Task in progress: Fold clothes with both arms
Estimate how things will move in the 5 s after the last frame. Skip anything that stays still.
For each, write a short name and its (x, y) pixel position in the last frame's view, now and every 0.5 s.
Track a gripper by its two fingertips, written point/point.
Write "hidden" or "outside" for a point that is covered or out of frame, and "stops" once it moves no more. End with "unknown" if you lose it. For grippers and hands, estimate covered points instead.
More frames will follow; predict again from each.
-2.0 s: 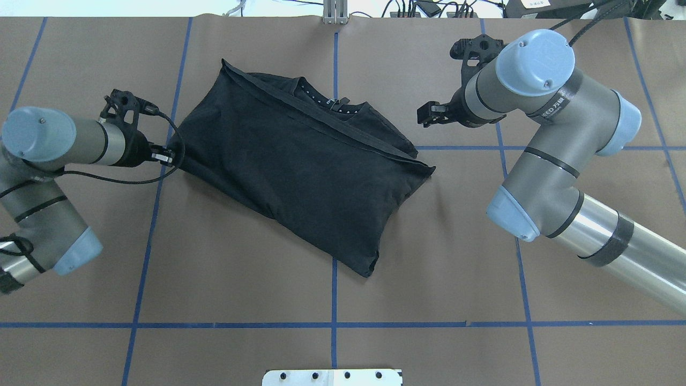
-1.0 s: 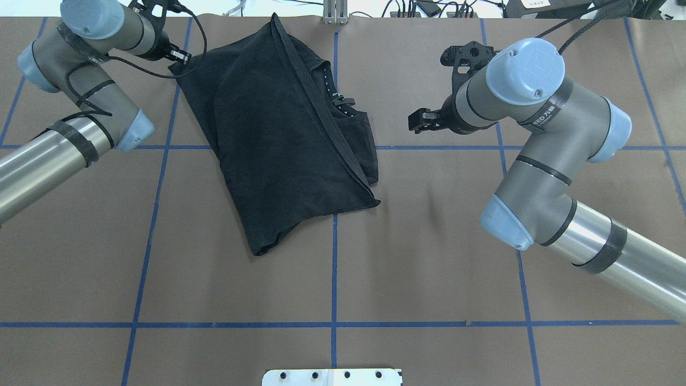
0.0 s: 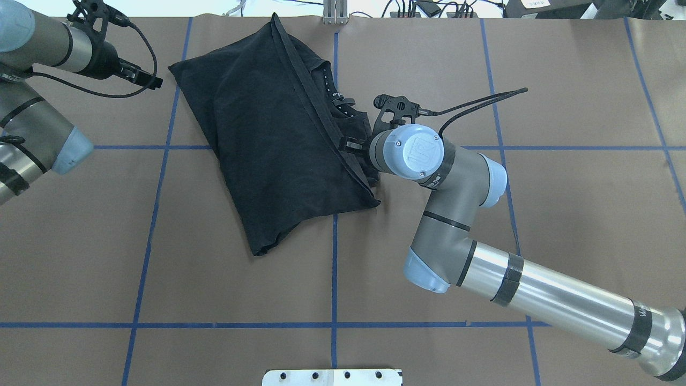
black shirt: (280, 135) (280, 135) (280, 135) (280, 136) (280, 138) (288, 154) (297, 171) stops
robot's right gripper: (351, 148)/(384, 156) (359, 157)/(387, 164) (359, 163)/(386, 171) (361, 169)/(375, 173) (371, 176)/(372, 176) (373, 211)/(373, 211) (366, 247)/(367, 247) (364, 239)/(373, 240) (341, 201)/(381, 204) (343, 211)/(384, 205) (336, 233)/(376, 223)

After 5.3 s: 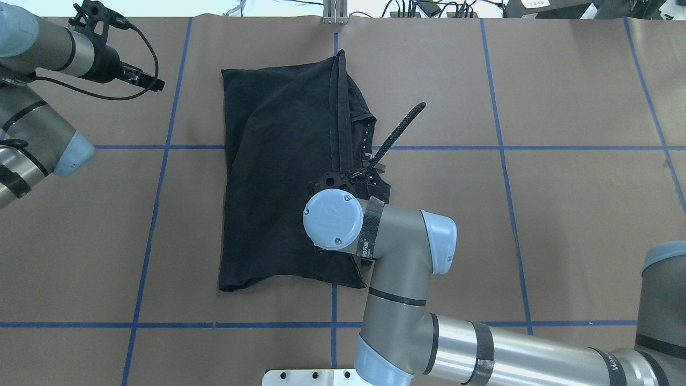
robot's right gripper: (334, 243)/(373, 231) (343, 244)/(371, 231) (348, 242)/(370, 231) (357, 240)/(370, 232) (385, 242)/(393, 237) (377, 227)/(390, 220) (334, 209)/(367, 195) (332, 200)/(367, 185) (344, 195)/(378, 178) (377, 181)/(409, 163) (401, 171)/(435, 151)

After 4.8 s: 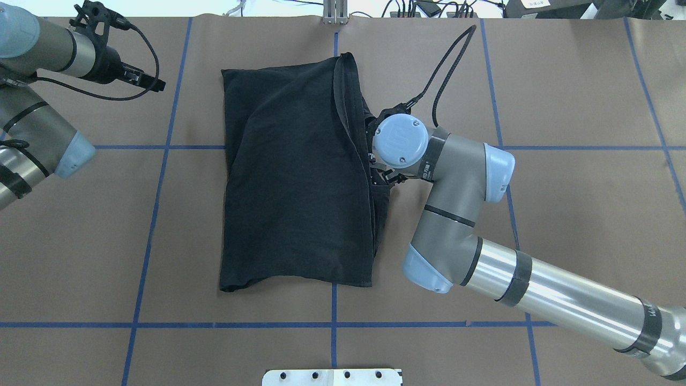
robot's left gripper: (132, 72)/(164, 87) (133, 73)/(165, 87) (132, 74)/(164, 88) (130, 76)/(161, 90) (126, 79)/(157, 93) (126, 79)/(157, 94) (128, 78)/(160, 92) (145, 118)/(177, 126) (170, 187)/(203, 191) (188, 242)/(221, 245) (204, 274)/(237, 273)
robot's right gripper: (401, 178)/(434, 158) (378, 156)/(414, 138) (343, 130)/(379, 118) (328, 117)/(363, 110) (346, 115)/(380, 105) (408, 105)/(442, 91) (416, 100)/(454, 87) (417, 132)/(457, 124) (405, 175)/(449, 173) (404, 215)/(445, 214) (406, 222)/(446, 223)

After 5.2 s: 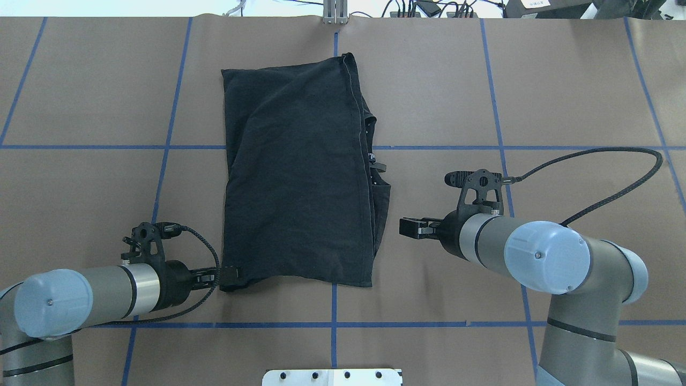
robot's left gripper: (212, 275)/(242, 272) (219, 275)/(246, 271) (220, 277)/(246, 274) (226, 278)/(242, 276) (224, 279)/(241, 277) (224, 280)/(240, 278) (229, 281)/(238, 280) stops
robot's right gripper: (406, 222)/(446, 223) (406, 223)/(446, 223) (406, 223)/(446, 223) (406, 223)/(446, 223) (405, 223)/(446, 223) (404, 223)/(444, 223) (403, 223)/(443, 224) (386, 225)/(425, 231) (363, 226)/(394, 239) (360, 233)/(389, 247) (356, 232)/(384, 246)

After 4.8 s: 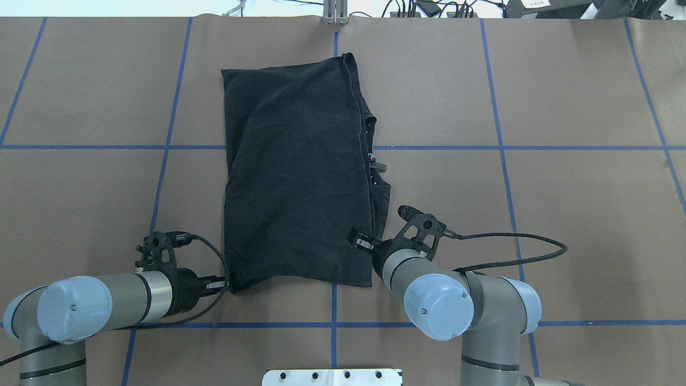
black shirt: (300, 173) (300, 173) (300, 173) (300, 173) (300, 173) (304, 179) (316, 203) (325, 229) (326, 221) (329, 196) (330, 177)
robot's left gripper: (234, 281)/(235, 281) (234, 282)/(235, 282) (235, 282)/(235, 282) (235, 282)/(235, 282) (235, 283)/(235, 283) (237, 284)/(238, 284) (242, 292)/(243, 292) (238, 313)/(239, 313) (240, 298)/(240, 298) (257, 229)/(257, 229) (256, 171)/(256, 171)
robot's right gripper: (358, 232)/(387, 246) (356, 235)/(385, 248) (357, 236)/(383, 248) (360, 240)/(371, 245) (362, 243)/(368, 245) (365, 242)/(368, 243) (379, 274)/(382, 274) (385, 300)/(388, 301) (390, 268)/(392, 269) (383, 219)/(386, 220) (383, 172)/(385, 173)

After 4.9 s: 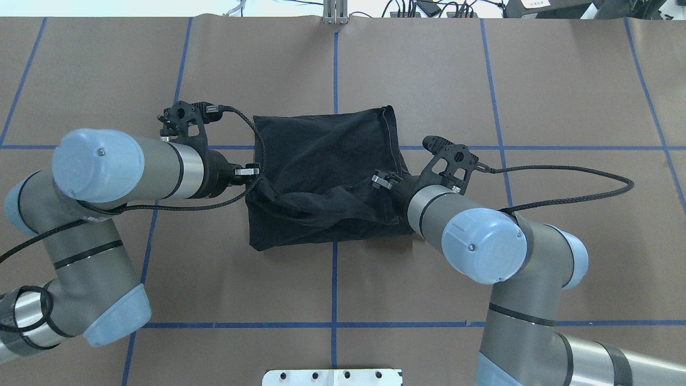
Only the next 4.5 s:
black shirt: (330, 178) (330, 172) (335, 165) (337, 161) stops
robot's left gripper: (255, 180)/(256, 180) (255, 146)/(255, 146) (259, 138)/(259, 138) (258, 138)/(259, 138) (256, 131)/(260, 131) (218, 121)/(250, 126) (203, 120)/(241, 128) stops
robot's right gripper: (383, 179)/(385, 180) (383, 151)/(386, 152) (384, 129)/(386, 131) (384, 123)/(386, 124) (383, 109)/(392, 112) (357, 97)/(395, 109) (335, 140)/(366, 145) (339, 142)/(339, 142) (355, 125)/(355, 125) (359, 86)/(359, 86)

